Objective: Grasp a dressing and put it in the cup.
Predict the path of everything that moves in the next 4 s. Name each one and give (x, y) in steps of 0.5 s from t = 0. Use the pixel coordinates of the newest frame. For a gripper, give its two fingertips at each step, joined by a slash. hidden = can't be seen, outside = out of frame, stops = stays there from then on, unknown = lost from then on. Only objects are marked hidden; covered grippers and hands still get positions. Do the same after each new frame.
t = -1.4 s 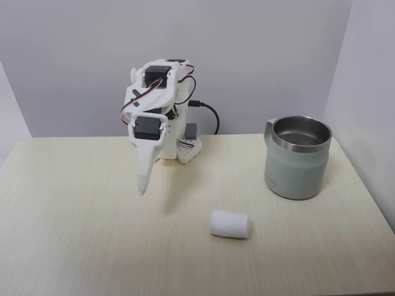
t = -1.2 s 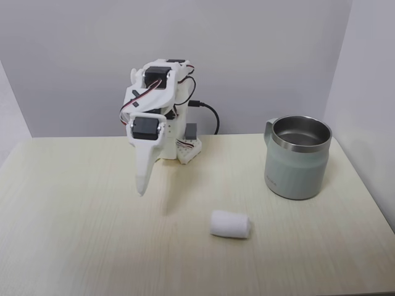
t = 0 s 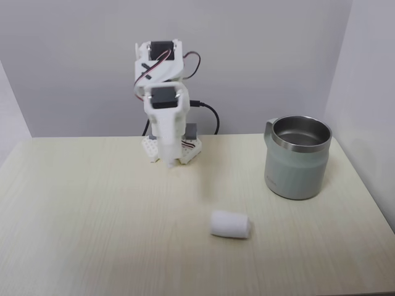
white gauze roll: (230, 224) (230, 224) (230, 224) (230, 224) (228, 220) (238, 172) (288, 113) (298, 111) hidden
white robot gripper: (170, 168)/(170, 164) (224, 194)/(218, 183) (241, 238)/(232, 218) (233, 242)/(228, 220) (232, 231)/(228, 217) (243, 181)/(235, 169) (301, 115)/(281, 116) (309, 109)/(291, 114) (319, 112)/(289, 117)

